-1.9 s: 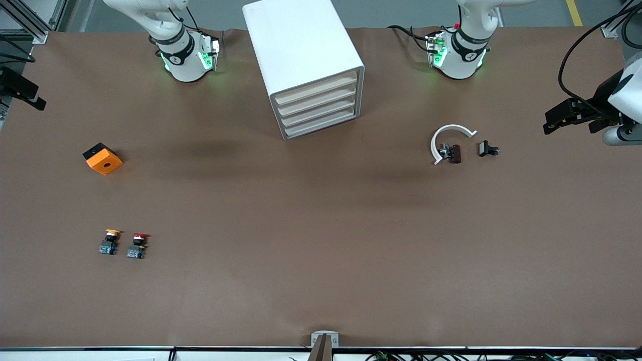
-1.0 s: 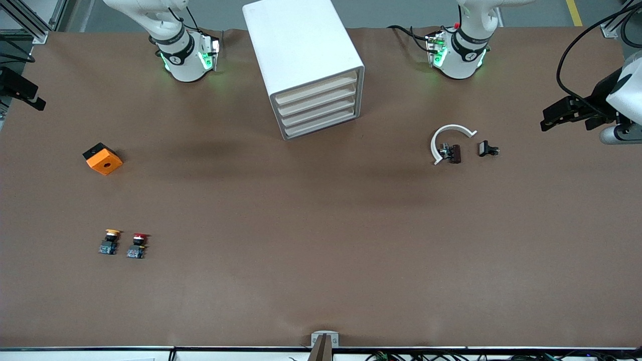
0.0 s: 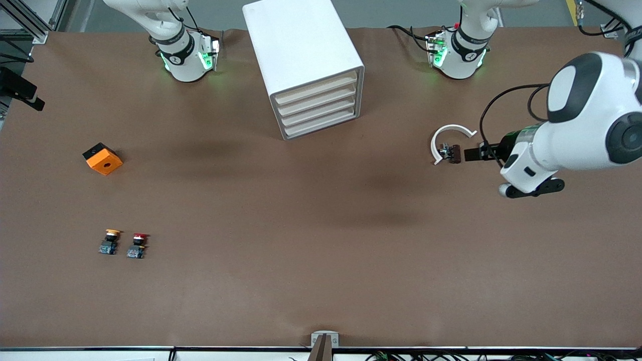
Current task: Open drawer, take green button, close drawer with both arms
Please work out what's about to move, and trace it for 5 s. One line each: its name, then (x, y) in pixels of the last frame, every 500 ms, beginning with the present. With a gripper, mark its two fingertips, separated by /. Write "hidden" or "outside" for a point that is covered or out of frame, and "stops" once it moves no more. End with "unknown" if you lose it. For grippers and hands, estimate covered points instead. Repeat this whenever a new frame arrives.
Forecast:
white drawer: (310, 82) (310, 82) (310, 82) (310, 82) (310, 82) (310, 82) (310, 82) (310, 82) (312, 88) (316, 99) (322, 114)
green push button: hidden hidden hidden hidden hidden hidden hidden hidden hidden (308, 113) (315, 127)
robot's left gripper: (466, 155)/(499, 150) (428, 173)/(456, 156) (390, 194)/(404, 168) (364, 187)/(369, 161) (345, 151)/(349, 129) (343, 126)/(347, 107) (339, 116)/(341, 105) (337, 103)/(338, 98) (338, 100)/(338, 99) (346, 116)/(346, 115) (354, 133)/(355, 132)

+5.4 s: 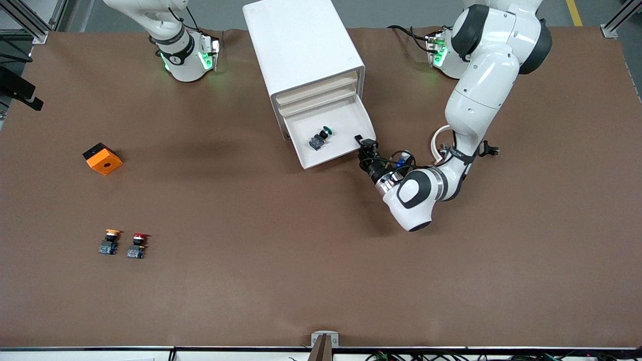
robot's left gripper: (356, 138)/(357, 136) (359, 143)/(359, 140) (359, 155)/(363, 141) (358, 164)/(372, 143) (374, 194)/(391, 174) (392, 232)/(413, 216) (404, 254)/(428, 241) stops
robot's right gripper: outside/(41, 107) (21, 126)/(60, 127) (28, 143)/(64, 145) (48, 146)/(83, 152) (108, 141)/(139, 154) (200, 127)/(227, 147) (259, 135)/(283, 152) (288, 139)/(312, 155) (302, 139)/(325, 153) stops

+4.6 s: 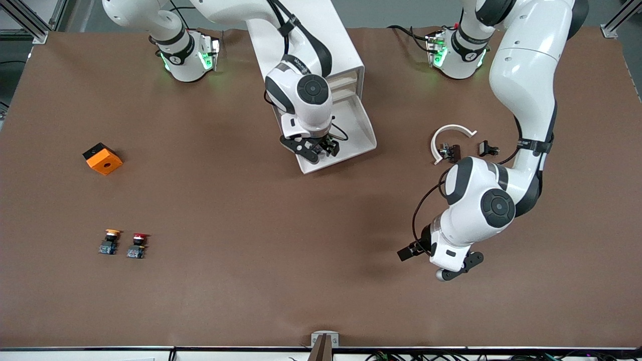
white drawer: (328, 130) (328, 130) (328, 130) (328, 130) (328, 130) (327, 129) (324, 123) (319, 111) (314, 96) (313, 91) (311, 86)
green push button: (321, 142) (321, 142) (318, 144) (276, 169) (234, 193) (197, 215) (175, 227) (165, 238) (164, 247) stops
robot's left gripper: (401, 256)/(426, 244) (401, 256)/(425, 244) (398, 246)/(423, 234) (380, 212)/(406, 204) (361, 186)/(386, 180) (343, 169)/(369, 164) (332, 159)/(358, 154) (324, 151)/(349, 145) (313, 137)/(337, 131) (305, 127)/(329, 120) (303, 127)/(325, 116)
robot's right gripper: (305, 139)/(328, 153) (307, 142)/(327, 154) (316, 147)/(325, 153) (305, 158)/(316, 165) (242, 198)/(254, 202) (185, 222)/(197, 225) (168, 237)/(179, 240) (154, 243)/(165, 245) (155, 254)/(166, 256) (156, 256)/(167, 258) (157, 258)/(168, 261)

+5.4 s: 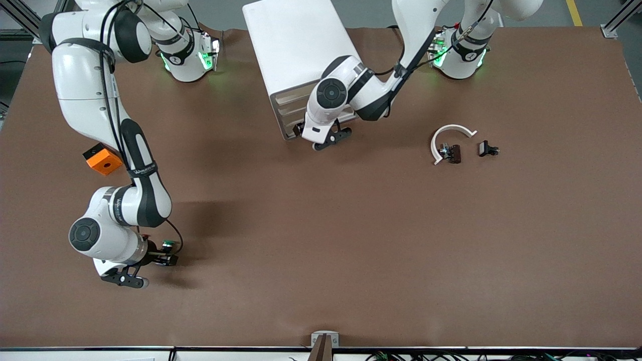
robot's left gripper: (302, 131)/(324, 120) (319, 169)/(343, 158) (356, 171)/(384, 165) (397, 160)/(427, 159) (458, 150)/(490, 150) (494, 136)/(532, 136) (509, 133)/(548, 132) (535, 125)/(576, 126) (549, 119)/(594, 120) (555, 114)/(601, 115) (548, 115)/(593, 116)
robot's right gripper: (155, 258)/(172, 262) (143, 251)/(170, 256) (104, 226)/(135, 231) (57, 184)/(92, 189) (36, 164)/(73, 167) (36, 159)/(73, 161) (24, 151)/(64, 154) (2, 133)/(47, 136) (4, 117)/(46, 120) (17, 103)/(57, 105) (23, 101)/(62, 103)

